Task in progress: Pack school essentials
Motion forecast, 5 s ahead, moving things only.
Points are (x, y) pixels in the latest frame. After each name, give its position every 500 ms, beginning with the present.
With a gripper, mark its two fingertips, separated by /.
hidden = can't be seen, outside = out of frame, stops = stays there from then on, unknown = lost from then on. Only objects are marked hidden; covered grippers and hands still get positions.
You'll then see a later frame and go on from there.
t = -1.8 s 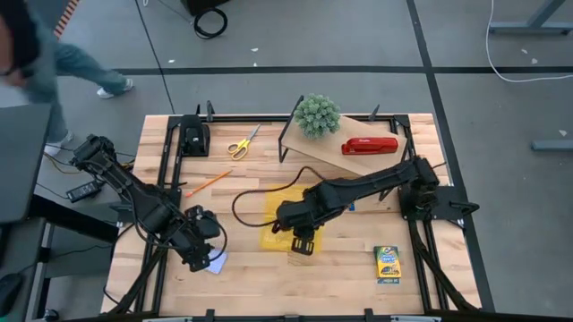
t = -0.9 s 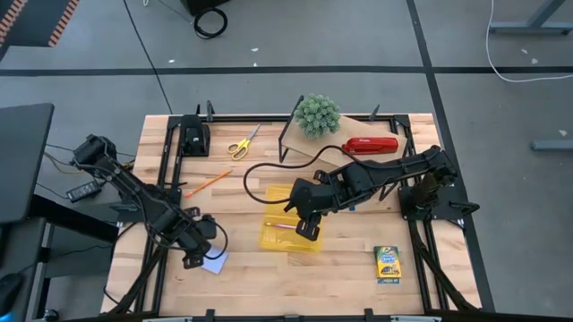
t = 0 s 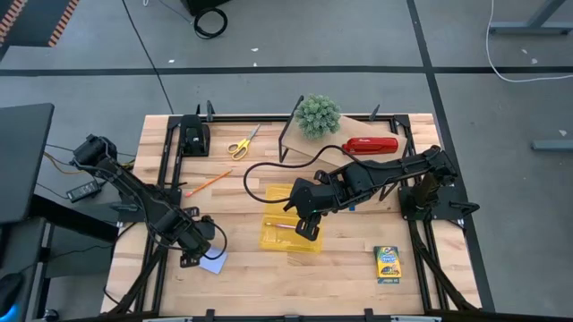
light blue sticky note pad: (214, 260) (214, 260) (214, 260) (214, 260) (214, 260) (214, 260) (214, 260) (215, 260) (219, 260) (224, 260) (230, 260)
robot's left gripper: (199, 238)/(199, 248) (198, 237)/(198, 247) (199, 234)/(198, 244) (206, 241)/(204, 252) (211, 243)/(207, 256) (212, 246)/(209, 255) (215, 251)/(213, 256) (214, 253)/(214, 253) (213, 254)/(213, 255) (217, 258)/(217, 258) (226, 254)/(226, 254)
robot's right gripper: (298, 215)/(301, 207) (298, 215)/(301, 207) (298, 215)/(301, 207) (298, 215)/(301, 207) (300, 221)/(303, 213) (299, 220)/(302, 212) (299, 220)/(302, 212) (299, 220)/(302, 212) (301, 228)/(304, 220) (301, 233)/(305, 225) (302, 235)/(306, 227)

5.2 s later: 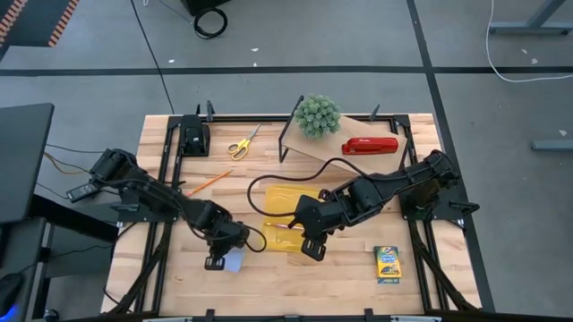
light blue sticky note pad: (232, 259) (242, 249) (256, 235) (283, 206) (288, 210) (288, 221) (287, 231) (288, 233) (288, 236) (290, 247) (291, 249)
robot's left gripper: (225, 253)/(224, 253) (225, 254)/(225, 254) (250, 231)/(250, 231) (279, 202)/(279, 203) (282, 217)/(282, 217) (279, 225)/(280, 227) (276, 223)/(280, 232) (282, 223)/(283, 231) (285, 225)/(286, 231) (282, 241)/(282, 246) (282, 241)/(282, 246)
robot's right gripper: (303, 237)/(306, 229) (304, 238)/(306, 230) (306, 237)/(308, 229) (321, 203)/(325, 197) (317, 211)/(321, 204) stops

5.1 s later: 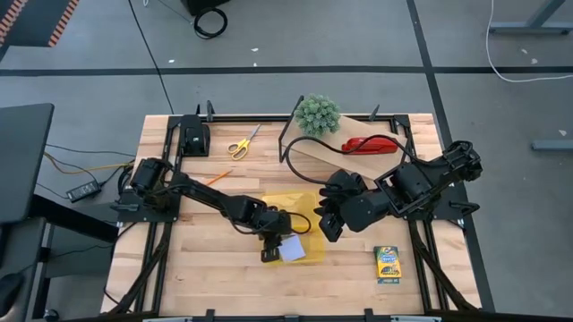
robot's left gripper: (281, 241)/(281, 245) (280, 247)/(280, 247) (279, 242)/(279, 242) (283, 232)/(283, 232) (280, 240)/(280, 240) (281, 243)/(281, 243) (278, 243)/(278, 246) (265, 227)/(265, 231) (234, 193)/(236, 199) (215, 180)/(222, 191) (210, 174)/(217, 182)
robot's right gripper: (315, 211)/(320, 205) (315, 211)/(319, 204) (314, 208)/(319, 201) (315, 208)/(320, 201) (316, 208)/(321, 202) (316, 208)/(321, 202) (319, 209)/(325, 202) (321, 210)/(326, 203) (321, 210)/(326, 203) (318, 200)/(324, 194) (318, 201)/(324, 195)

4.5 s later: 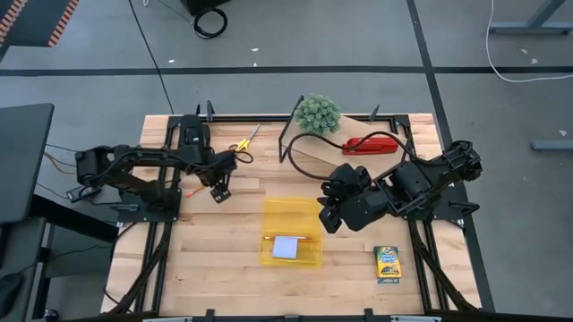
orange pencil: (209, 183) (209, 184) (209, 184) (209, 184) (209, 185) (209, 185) (209, 185) (211, 186) (215, 190) (221, 193) (233, 197)
robot's left gripper: (215, 180)/(222, 191) (210, 174)/(217, 182) (209, 180)/(216, 188) (215, 184)/(217, 187) (216, 185)/(216, 186) (216, 185)/(216, 185) (216, 185)/(216, 185) (219, 182)/(219, 182) (223, 185)/(223, 186) (225, 188)/(226, 188) (232, 196)/(232, 196)

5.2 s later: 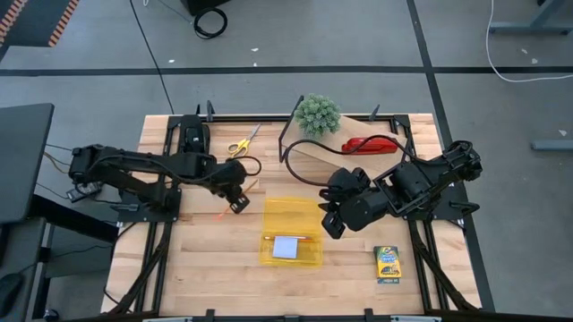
orange pencil: (238, 199) (259, 204) (277, 222) (283, 239) (282, 249) stops
robot's left gripper: (243, 195)/(243, 195) (259, 200)/(259, 200) (284, 220)/(284, 220) (288, 235)/(288, 235) (284, 245)/(285, 248) (282, 240)/(284, 251) (284, 228)/(286, 238) (276, 203)/(277, 209) (263, 188)/(264, 194) stops
robot's right gripper: (319, 206)/(324, 199) (328, 224)/(332, 216) (344, 240)/(347, 232) (353, 250)/(356, 242) (349, 244)/(353, 237) (347, 240)/(351, 233) (352, 238)/(358, 232) (348, 229)/(358, 227) (342, 213)/(352, 213) (341, 208)/(351, 209) (348, 206)/(358, 206)

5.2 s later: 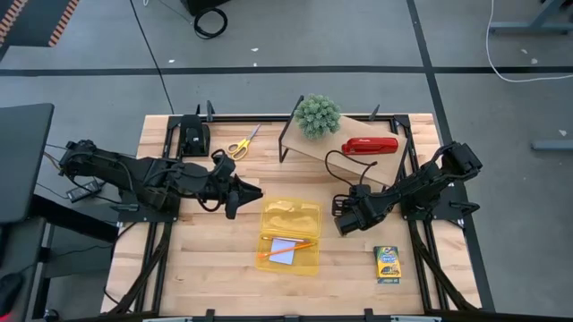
robot's left gripper: (261, 190)/(263, 194) (261, 191)/(263, 195) (261, 196)/(262, 200) (261, 196)/(262, 200) (261, 196)/(262, 200) (261, 196)/(262, 200) (261, 194)/(262, 199) (261, 195)/(262, 199) (261, 195)/(262, 199) (259, 186)/(261, 190) (234, 177)/(239, 180)
robot's right gripper: (348, 205)/(357, 206) (346, 200)/(355, 200) (348, 202)/(356, 201) (348, 204)/(352, 204) (341, 215)/(345, 214) (323, 226)/(326, 225) (303, 231)/(306, 229) (305, 245)/(308, 242) (303, 245)/(307, 239) (304, 251)/(308, 245) (304, 279)/(307, 271)

